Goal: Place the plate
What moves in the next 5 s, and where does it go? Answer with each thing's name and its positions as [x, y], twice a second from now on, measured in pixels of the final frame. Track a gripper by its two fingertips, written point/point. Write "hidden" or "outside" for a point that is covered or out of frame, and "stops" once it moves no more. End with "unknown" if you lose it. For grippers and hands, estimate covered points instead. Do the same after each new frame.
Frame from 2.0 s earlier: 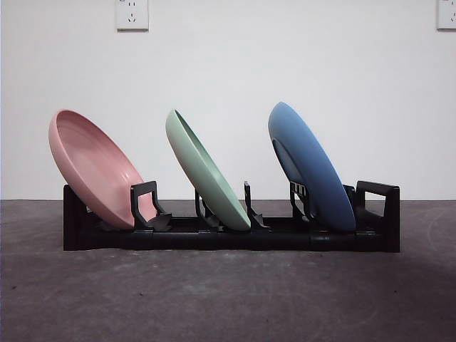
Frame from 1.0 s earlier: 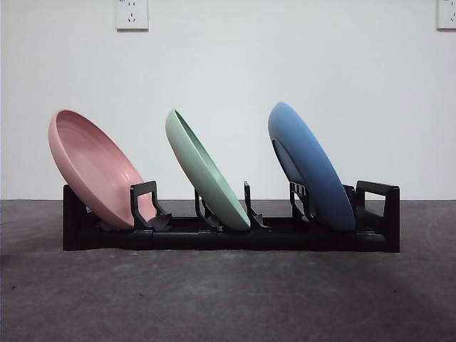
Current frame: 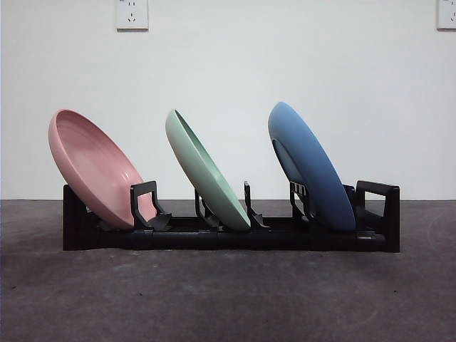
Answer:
blue plate: [312, 167] [312, 167] [312, 167] [312, 142] [313, 75] [387, 51] [451, 54] [435, 106] [274, 197] [227, 270] [224, 283]
right gripper: outside [383, 35]/[421, 59] [274, 72]/[304, 91] [268, 81]/[288, 87] [275, 19]/[285, 16] outside outside outside [277, 195]/[285, 181] [226, 299]/[239, 282] [230, 332]/[255, 282]

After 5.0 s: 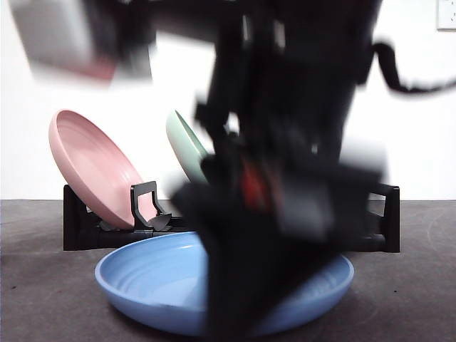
pink plate: [102, 170] [102, 170] [102, 170] [101, 169] [98, 167] [73, 115] [71, 68] [74, 128] [127, 189] [222, 232] [211, 257]
left gripper: outside [38, 67]/[0, 96] [72, 80]/[27, 99] [83, 101]/[49, 104] [65, 110]/[56, 108] [42, 61]/[34, 57] [25, 14]/[16, 10] [2, 34]/[0, 33] outside [133, 204]/[121, 208] [104, 223]/[94, 227]
right gripper: [224, 341]/[249, 289] [352, 143]/[375, 130] [410, 51]/[434, 55] [410, 48]/[434, 52] [408, 47]/[432, 51] [408, 47]/[432, 51] [408, 47]/[432, 51] [409, 48]/[434, 51] stops

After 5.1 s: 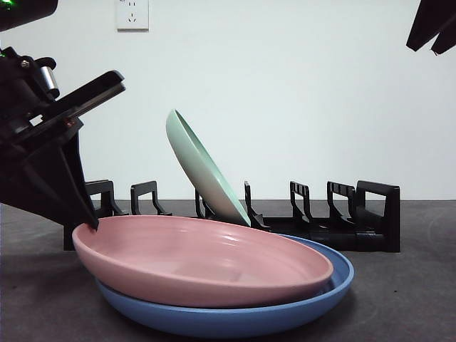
pink plate: [202, 261] [222, 269] stops
green plate: [207, 171] [207, 171] [207, 171] [207, 171] [207, 171] [205, 164] [194, 126] [208, 39] [267, 10] [370, 35] [292, 98]
left gripper: [97, 229]/[86, 232] [112, 213]/[67, 234] [63, 113]/[7, 139] outside outside outside outside outside outside outside outside
right gripper: [412, 49]/[436, 53] [410, 49]/[435, 53] [332, 39]/[361, 55] [192, 48]/[225, 76] [156, 104]/[185, 120] [163, 109]/[174, 109] [159, 69]/[170, 68] outside outside outside [333, 57]/[341, 45]

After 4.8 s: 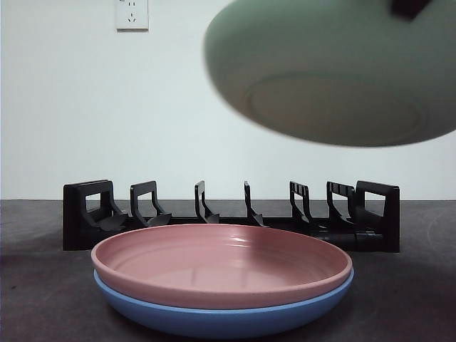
green plate: [346, 62] [221, 159] [208, 236] [224, 255] stops
right gripper: [403, 17]/[409, 7] [242, 129]/[251, 116] [220, 234]/[227, 219] [248, 222]/[255, 209] [336, 105]/[354, 105] [389, 79]/[397, 80] [395, 75]/[399, 75] [390, 69]/[393, 71] [390, 69]/[394, 71] [391, 69]/[395, 71] outside

